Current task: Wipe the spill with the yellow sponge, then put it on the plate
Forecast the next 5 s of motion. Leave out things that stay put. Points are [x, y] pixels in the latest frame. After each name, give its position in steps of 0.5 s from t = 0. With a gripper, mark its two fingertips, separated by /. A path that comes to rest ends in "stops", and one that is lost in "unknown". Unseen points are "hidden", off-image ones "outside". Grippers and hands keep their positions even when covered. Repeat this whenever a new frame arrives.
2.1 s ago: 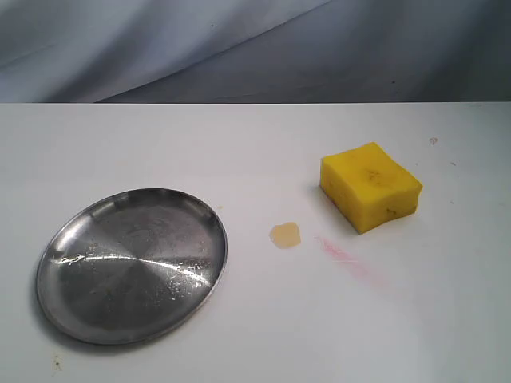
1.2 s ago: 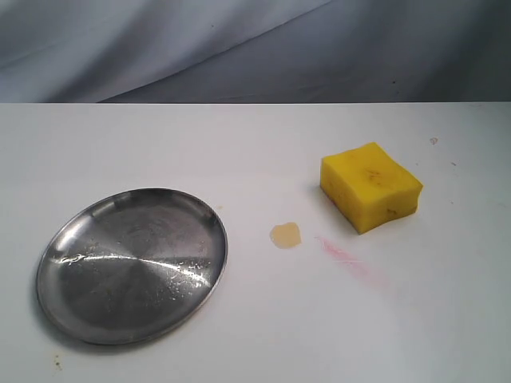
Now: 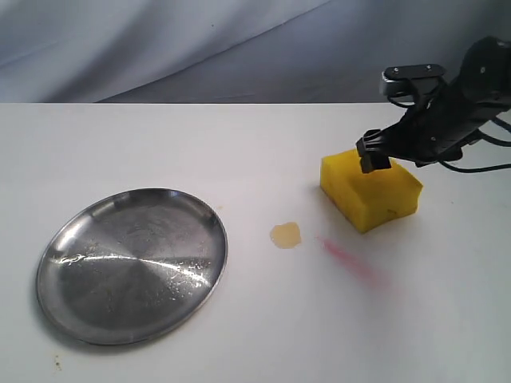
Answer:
yellow sponge: [370, 187] [351, 217] [335, 229] [327, 215] [319, 200] [325, 259] [284, 232] [290, 239] [310, 260] [320, 267] [290, 219]
robot's right gripper: [361, 161]/[409, 156] [371, 178]/[380, 177] [299, 250]/[307, 247] [268, 197]/[275, 195] [315, 188]/[321, 186] [321, 251]/[328, 248] [281, 220]/[287, 218] [295, 175]/[301, 174] [298, 223]/[304, 221] [348, 255]/[355, 254] [333, 193]/[338, 192]

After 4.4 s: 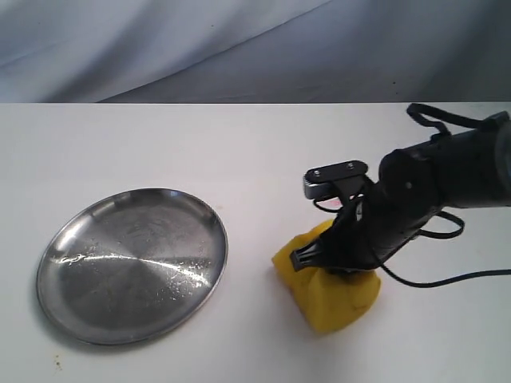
yellow sponge: [327, 277] [296, 229] [265, 180] [206, 179] [160, 205] [159, 224] [159, 243] [159, 249] stops
robot's right gripper: [328, 264]/[334, 262] [354, 194]/[359, 194] [283, 176]/[289, 174] [169, 144]/[177, 142] [160, 202]/[167, 201] [136, 211]/[181, 206] [113, 177]/[170, 174] [197, 176]/[198, 176] [285, 217]/[285, 217] [449, 223]/[449, 223] outside

